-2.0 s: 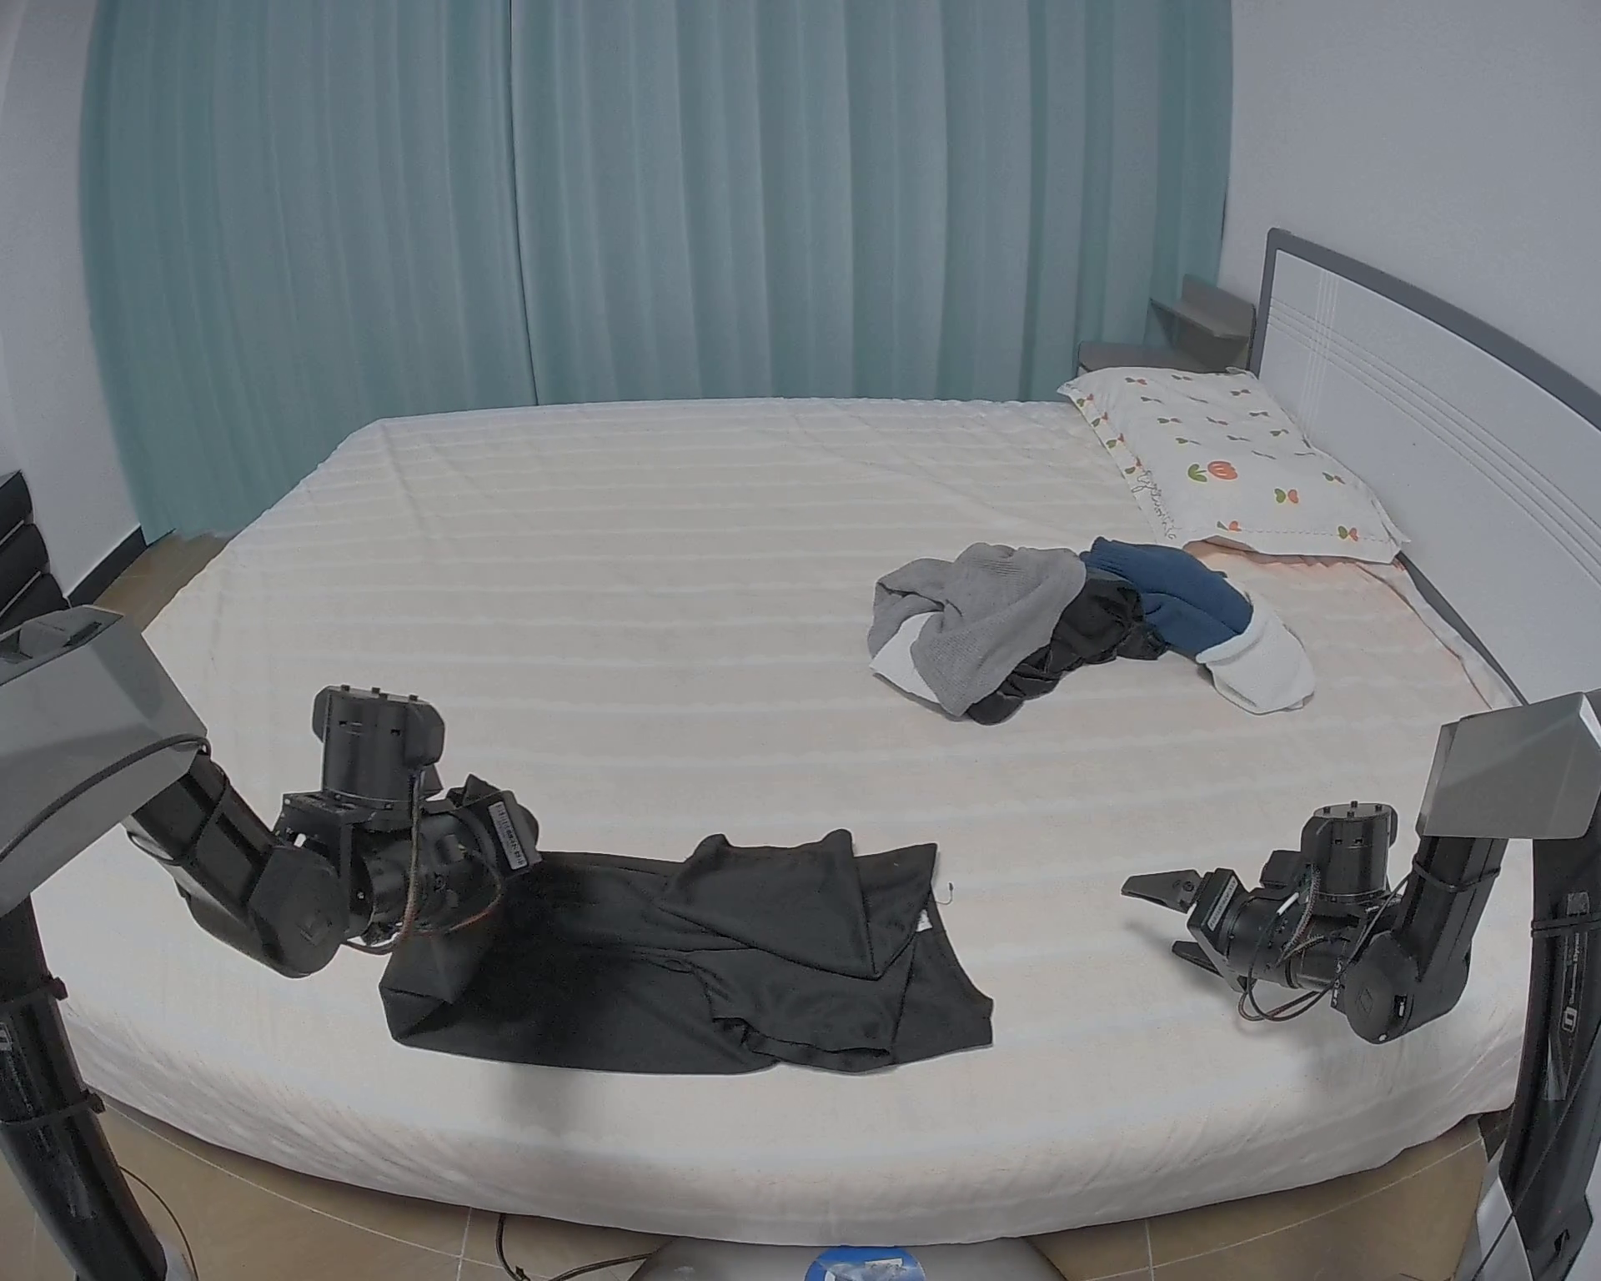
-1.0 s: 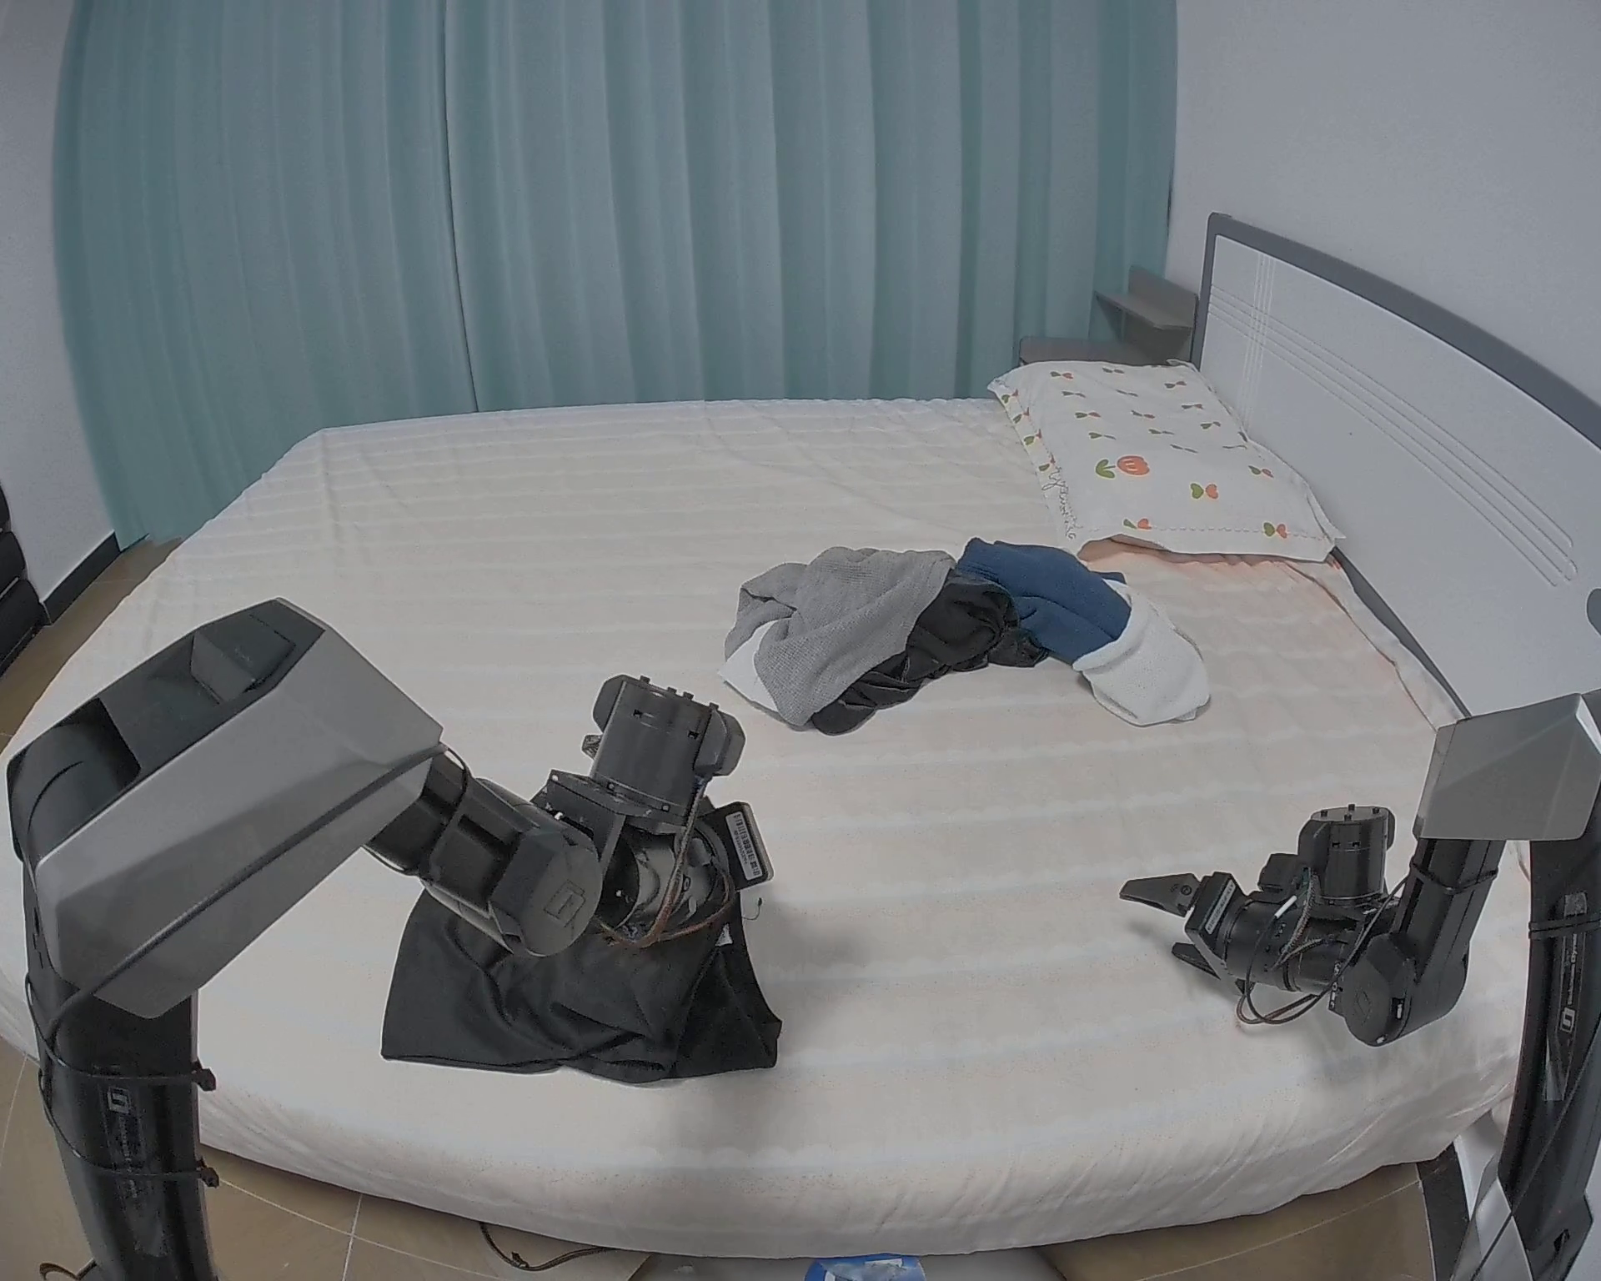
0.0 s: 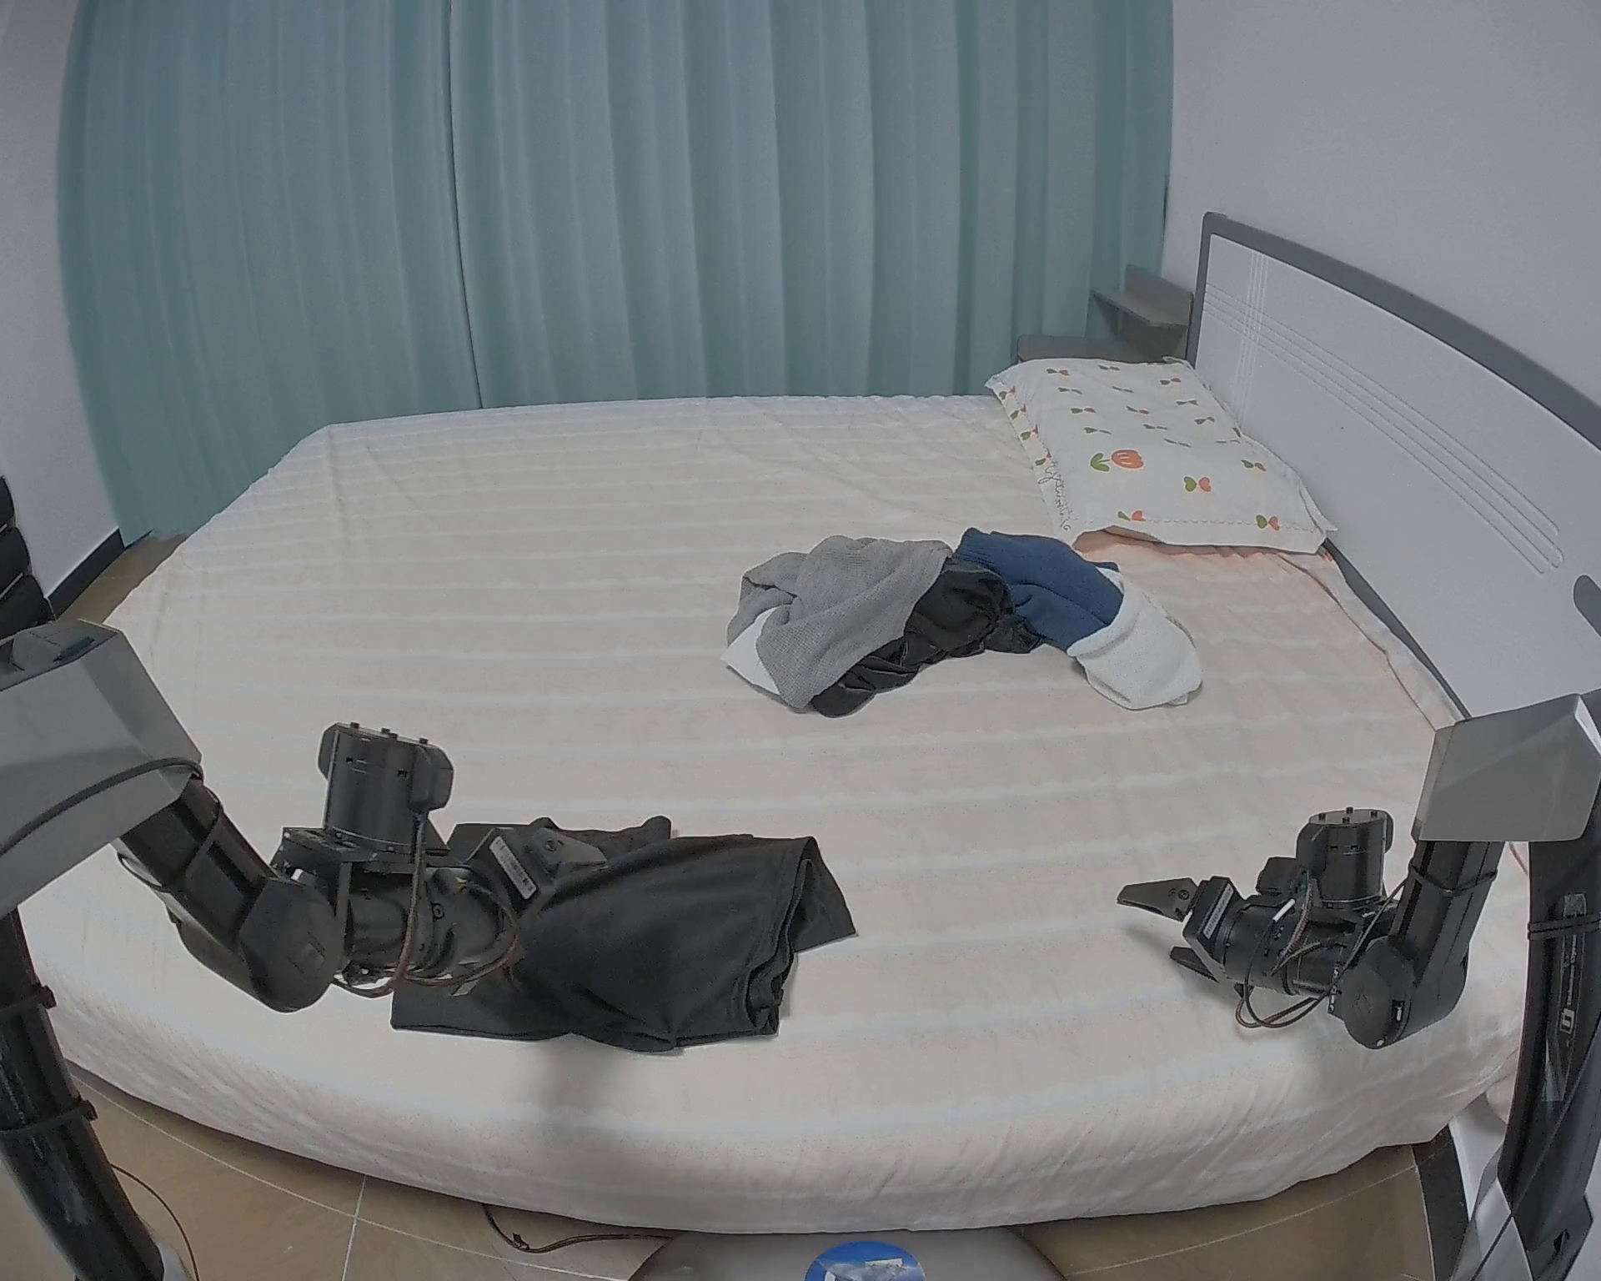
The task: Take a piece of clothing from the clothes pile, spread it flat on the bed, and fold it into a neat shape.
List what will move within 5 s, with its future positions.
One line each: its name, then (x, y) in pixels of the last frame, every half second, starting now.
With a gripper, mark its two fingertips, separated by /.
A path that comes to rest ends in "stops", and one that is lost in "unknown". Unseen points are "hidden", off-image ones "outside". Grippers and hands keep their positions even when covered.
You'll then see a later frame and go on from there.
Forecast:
black T-shirt: (615, 933) (623, 921) (688, 925) (792, 930) (851, 936) (853, 943) (861, 943) (861, 943) (863, 985) stops
robot's left gripper: (523, 949)/(600, 864) (484, 932)/(545, 840) (460, 927)/(514, 835) (461, 933)/(515, 842) stops
robot's right gripper: (1126, 884)/(1175, 942) (1108, 884)/(1157, 942) (1063, 844)/(1101, 909) (976, 879)/(1027, 930) (985, 909)/(1054, 941) (1035, 968)/(1047, 970) (1065, 982)/(1070, 982) (1037, 927)/(1112, 950) (1016, 834)/(1080, 876) (1027, 869)/(1057, 888) (1064, 846)/(1067, 848)

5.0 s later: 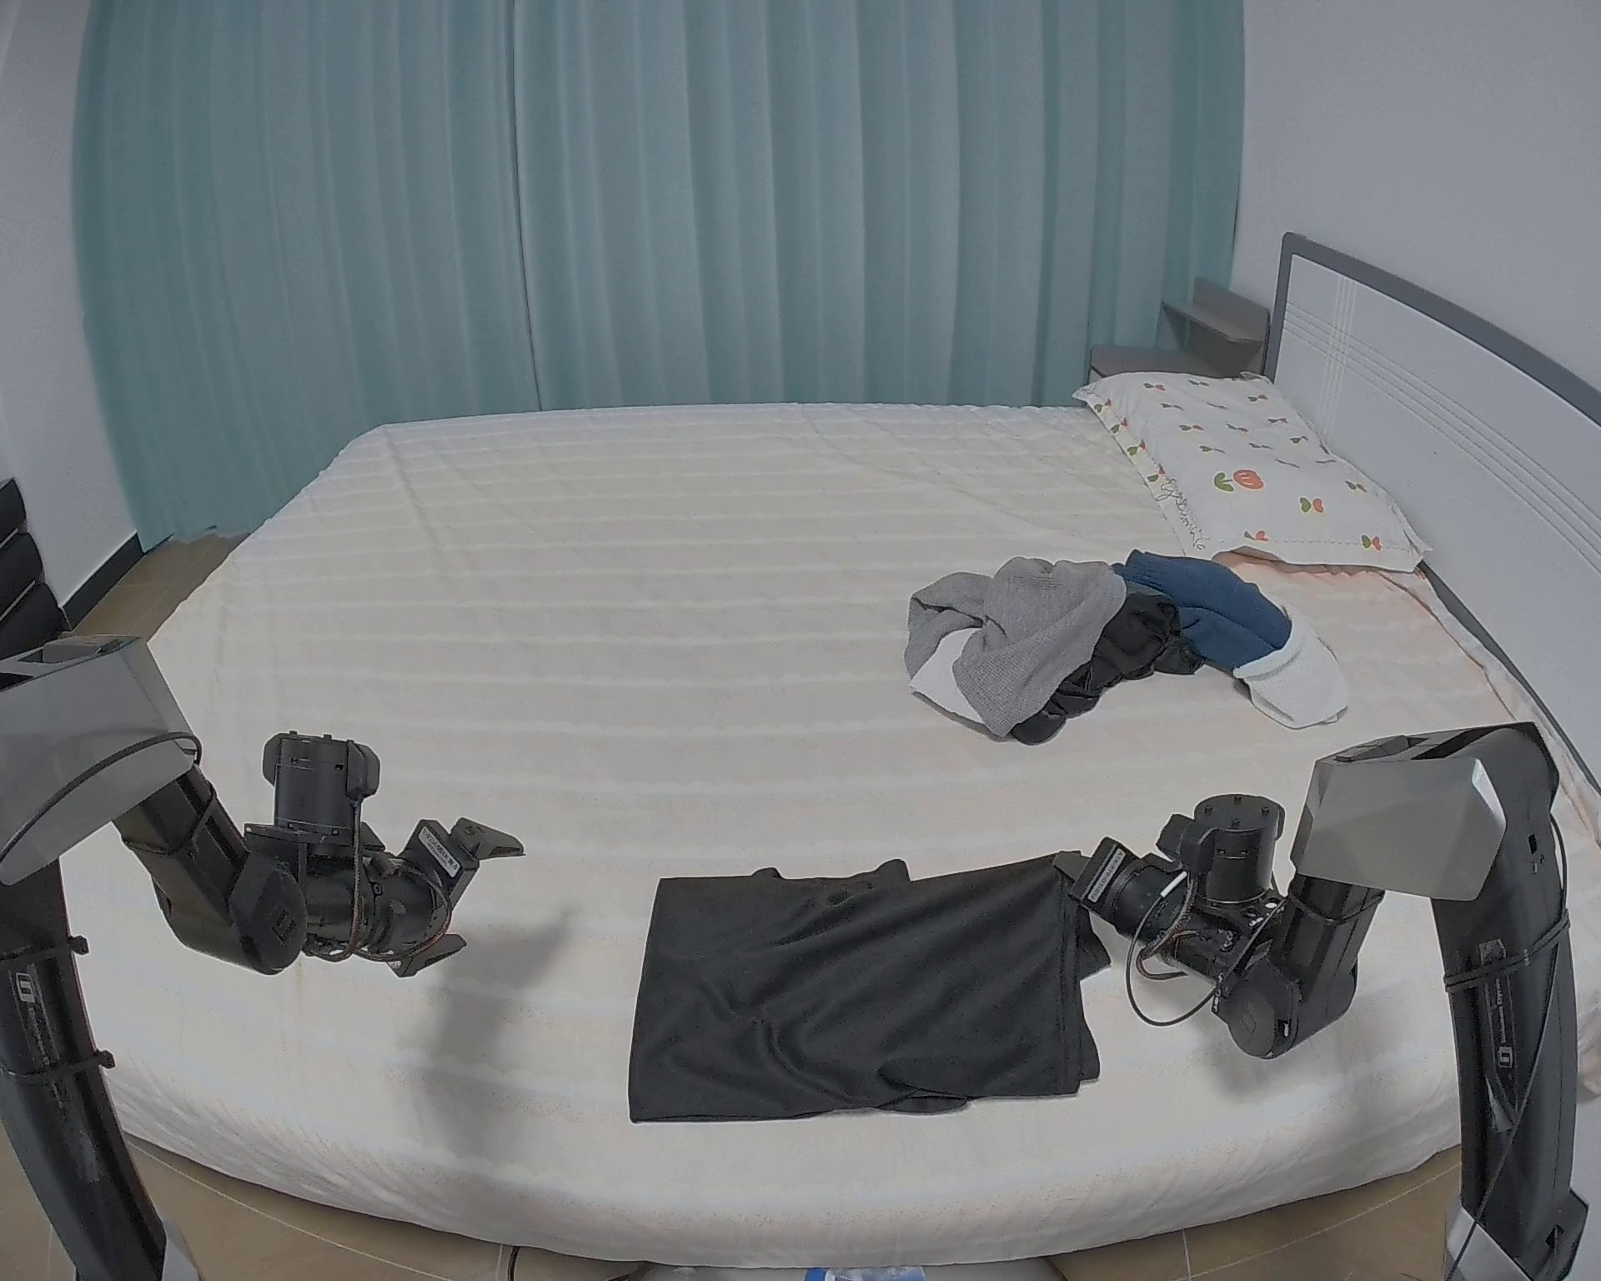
black T-shirt: (863, 988) (863, 991) (861, 968) (861, 916) (803, 918) (745, 920) stops
robot's left gripper: (461, 939)/(516, 850) (461, 940)/(517, 852) (462, 939)/(518, 851) (484, 939)/(544, 851) (516, 927)/(583, 842) (557, 832)/(630, 754) (517, 840)/(587, 769) (553, 827)/(573, 809) (553, 834)/(557, 830) stops
robot's right gripper: (1064, 846)/(1067, 848) (1043, 827)/(1099, 868) (1050, 865)/(1111, 908) (1043, 871)/(1105, 913) (1022, 876)/(1086, 917) (1004, 854)/(1073, 897) (973, 813)/(1043, 860) (961, 812)/(1031, 858) (942, 798)/(1020, 840) (914, 794)/(992, 834) (926, 835)/(931, 836)

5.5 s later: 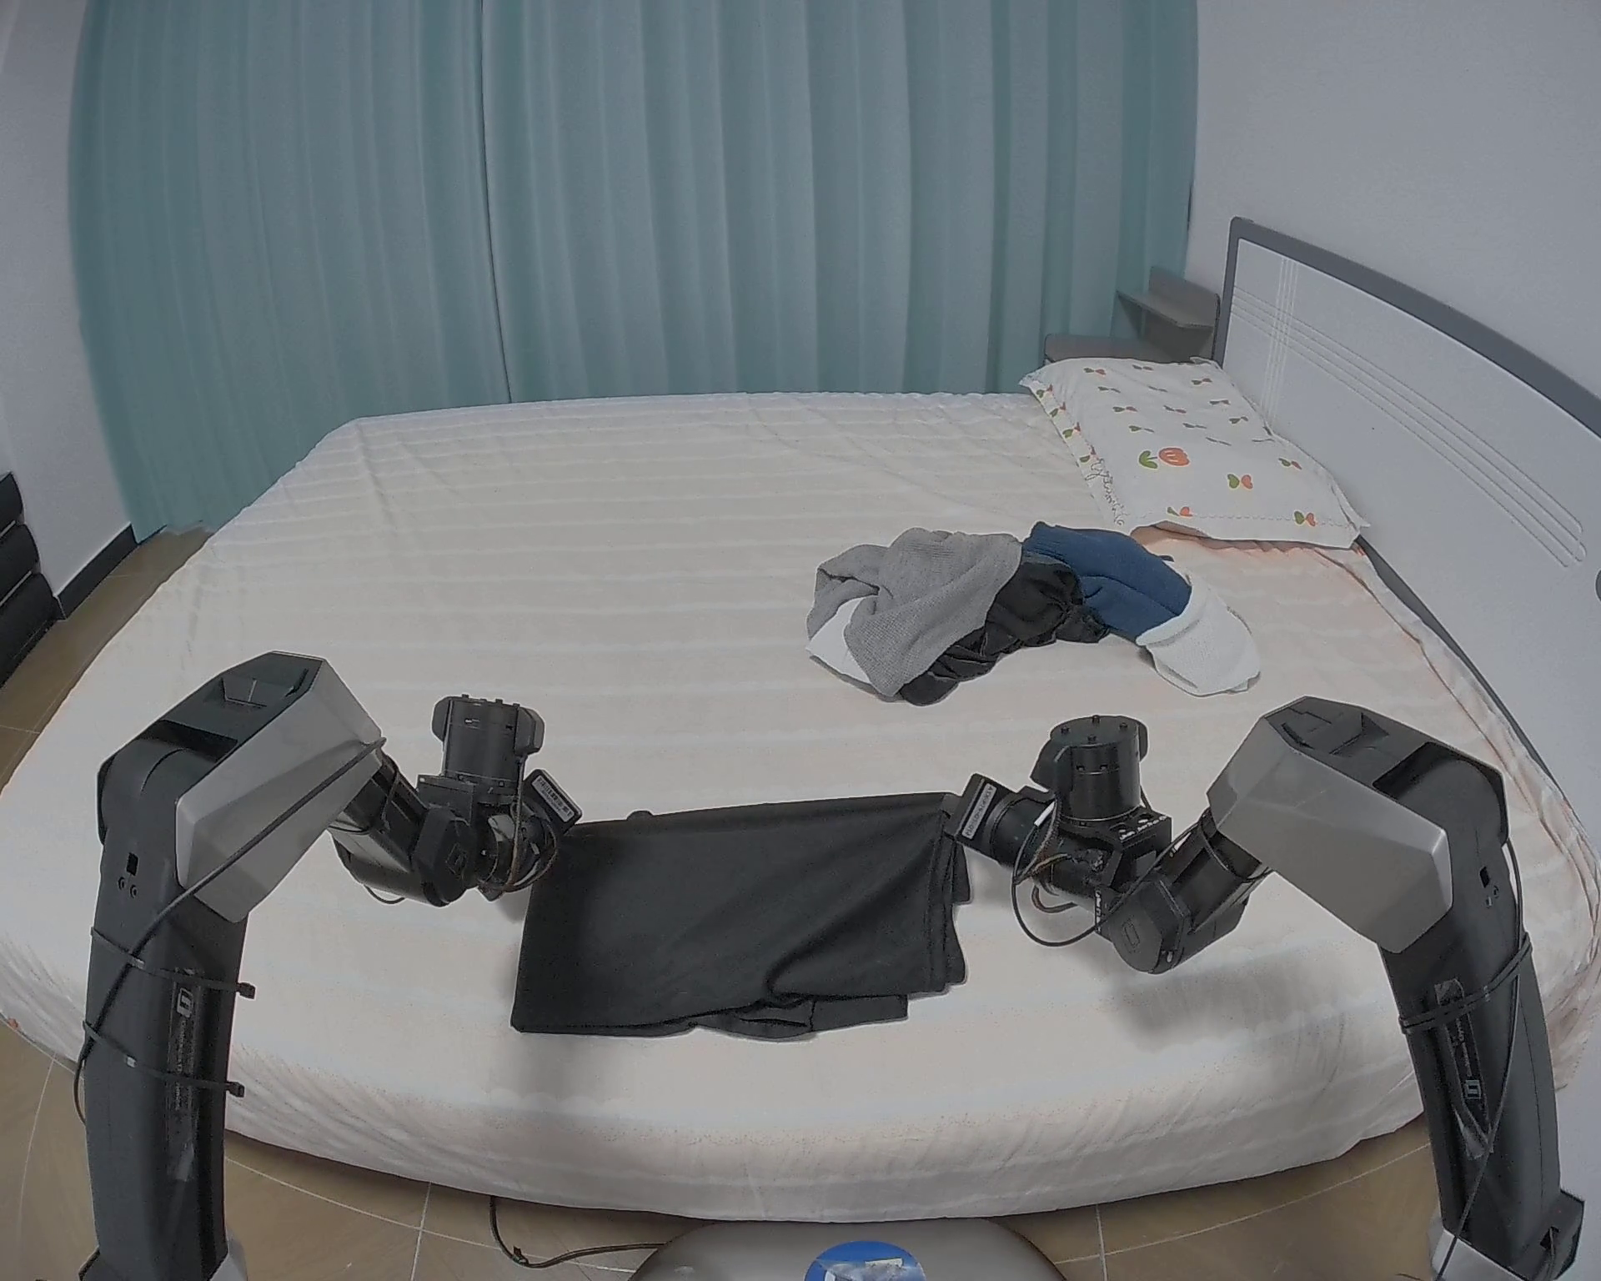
robot's left gripper: (538, 831)/(542, 828) (513, 858)/(568, 805) (494, 860)/(558, 785) (475, 852)/(537, 775) stops
robot's right gripper: (953, 789)/(957, 791) (917, 780)/(989, 817) (948, 896)/(1031, 934) (908, 903)/(986, 950) (885, 926)/(956, 959) (943, 957)/(947, 959) (952, 956)/(966, 962) (929, 840)/(1007, 886) (902, 768)/(977, 816) (937, 794)/(941, 796) (952, 793)/(956, 795)

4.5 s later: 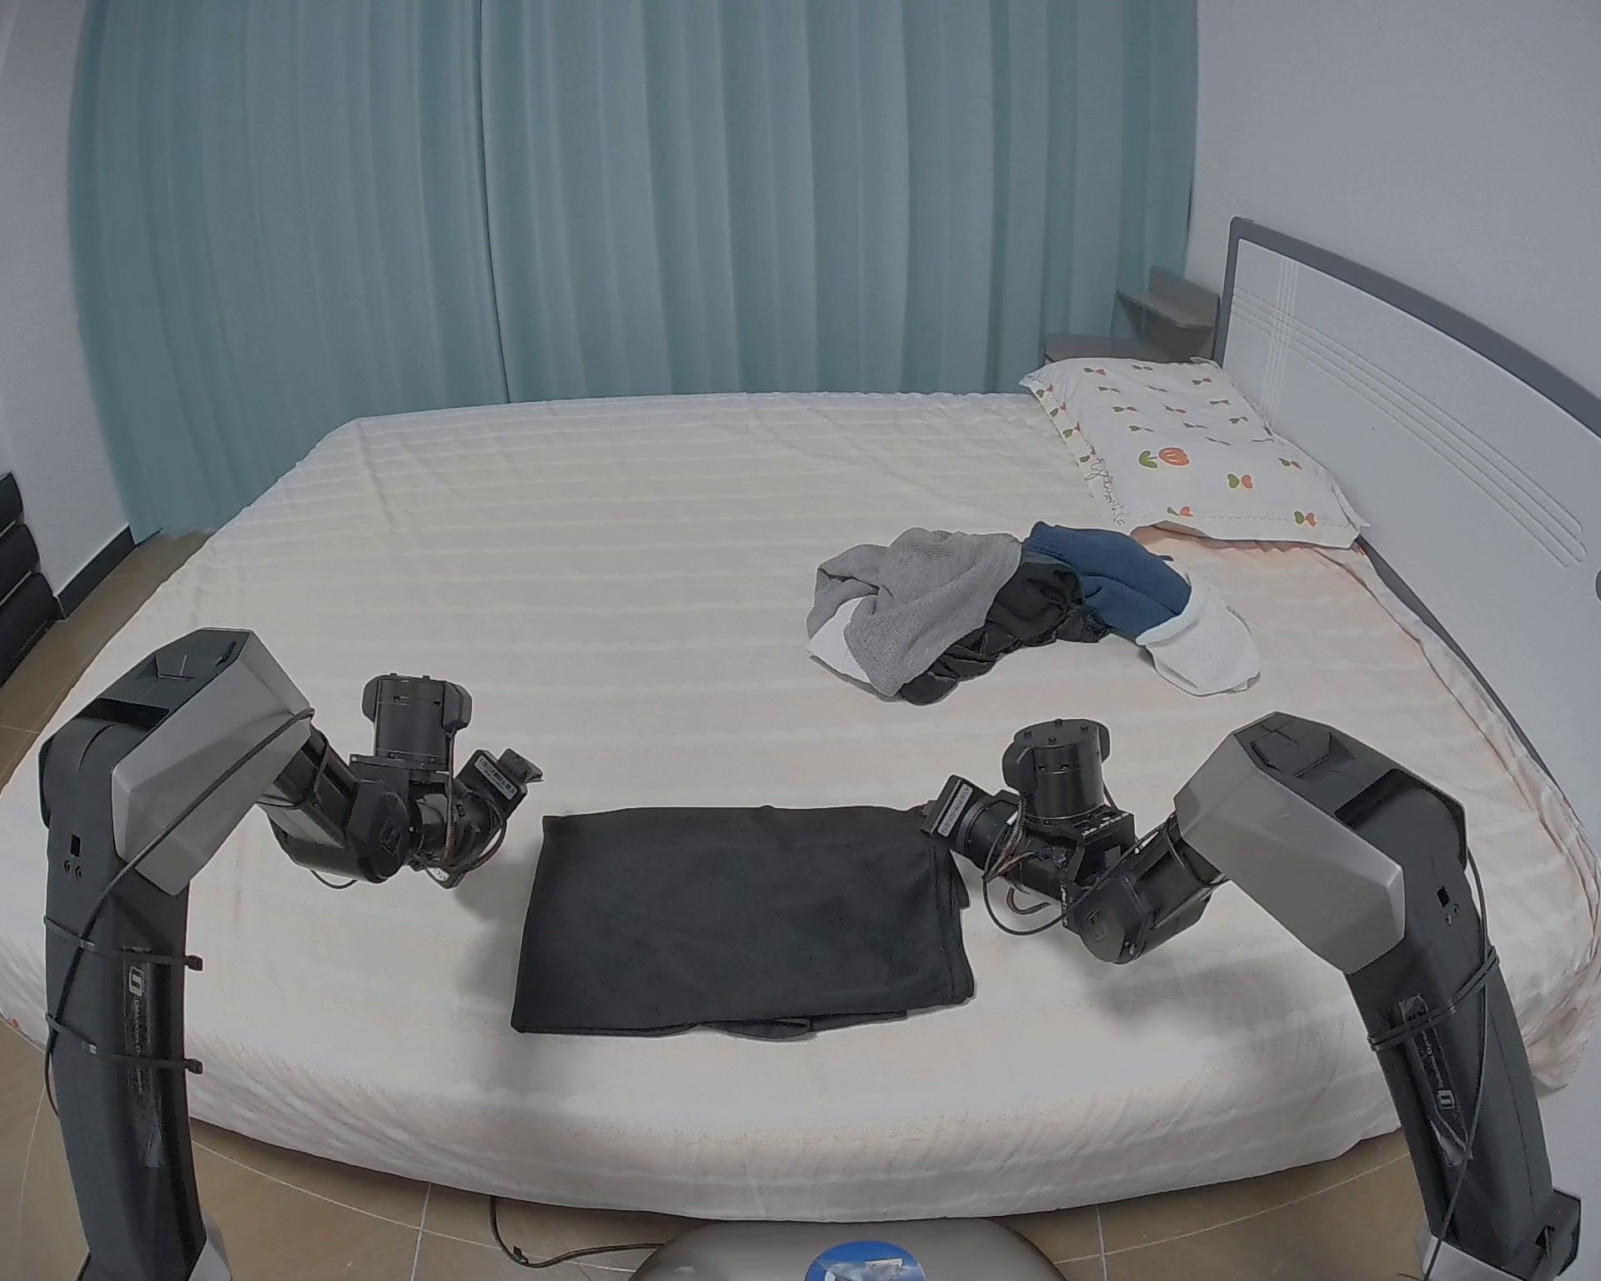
robot's left gripper: (475, 855)/(536, 778) (475, 854)/(536, 777) (483, 864)/(545, 787) (502, 916)/(576, 855) (520, 924)/(600, 878) (528, 925)/(608, 879) (526, 919)/(607, 871) (565, 888)/(570, 884) stops
robot's right gripper: (937, 794)/(941, 796) (952, 793)/(956, 795) (949, 779)/(1022, 829) (1045, 816)/(1094, 886) (1061, 876)/(1105, 945) stops

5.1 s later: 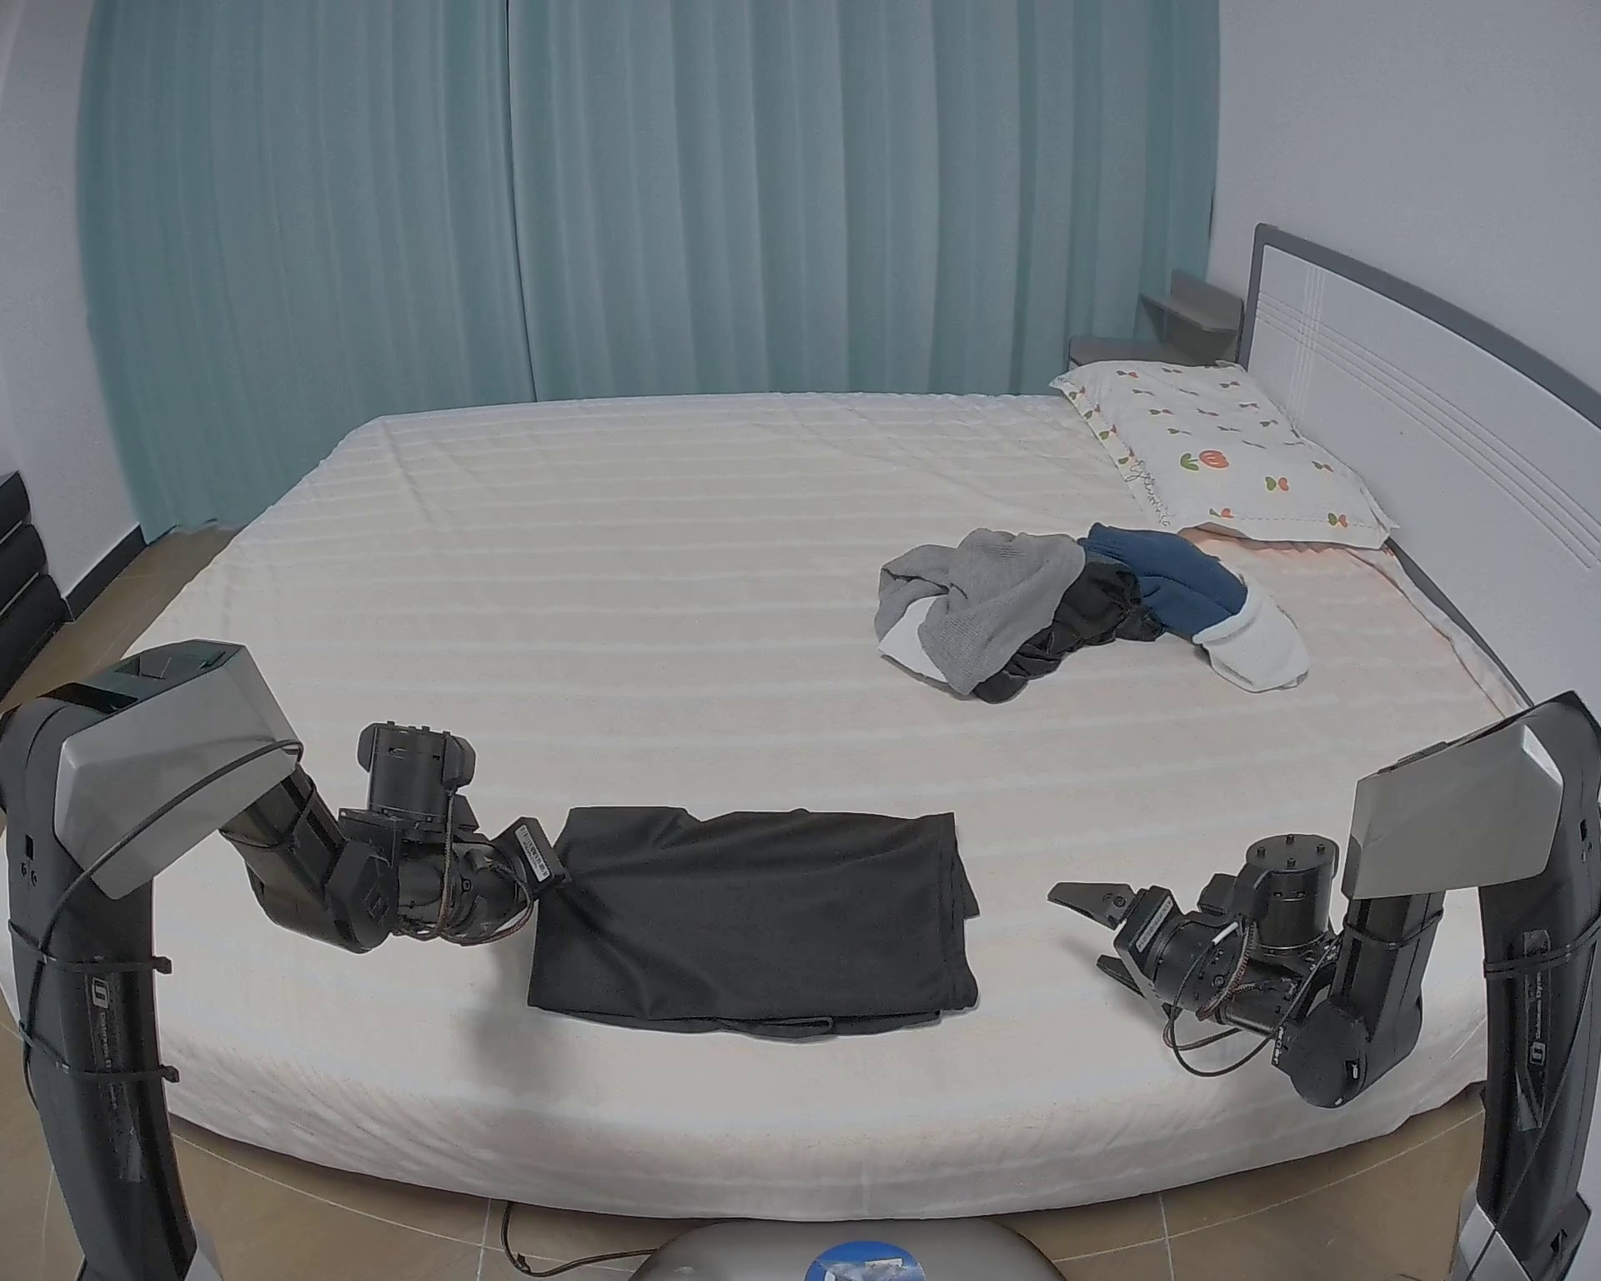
black T-shirt: (756, 921) (756, 923) (756, 928) (764, 942) (769, 954) stops
robot's left gripper: (557, 883)/(562, 879) (557, 885)/(563, 881) (556, 891)/(562, 887) (561, 914)/(567, 909) (527, 941)/(609, 887) (501, 912)/(584, 853) (419, 823)/(509, 760) (277, 727)/(369, 645) (88, 749)/(175, 674) outside/(59, 837) outside
robot's right gripper: (1059, 880)/(1104, 948) (1059, 879)/(1104, 948) (1059, 879)/(1103, 947) (1059, 880)/(1104, 948) (1059, 881)/(1103, 949) (1051, 892)/(1102, 952) (1076, 836)/(1145, 882) (1215, 754)/(1299, 774) (1403, 800)/(1484, 787) (1513, 969)/(1596, 929) (1514, 1099)/(1599, 1038)

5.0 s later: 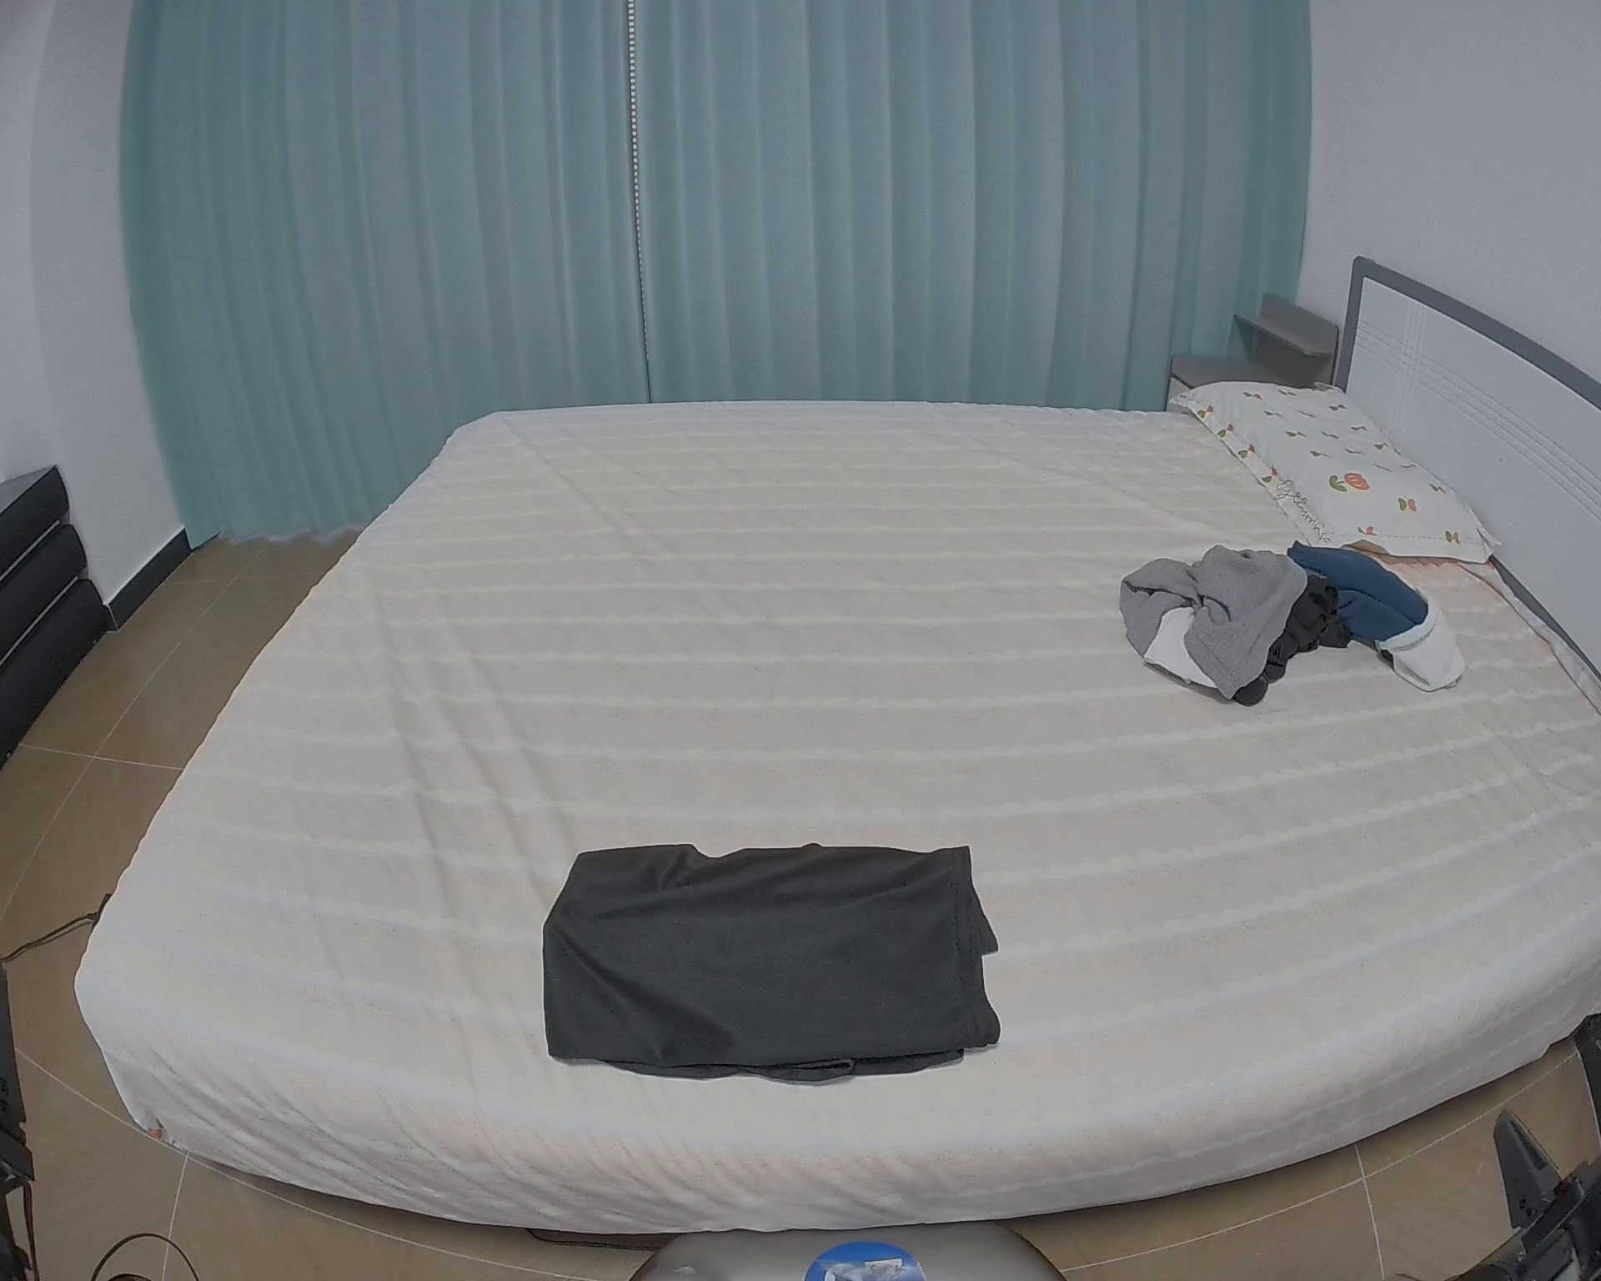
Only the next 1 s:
robot's left gripper: outside outside/(62, 1028) (71, 1062)/(185, 1124)
robot's right gripper: (1514, 1099)/(1599, 1038) (1510, 1073)/(1599, 1005) (1500, 1081)/(1587, 1019)

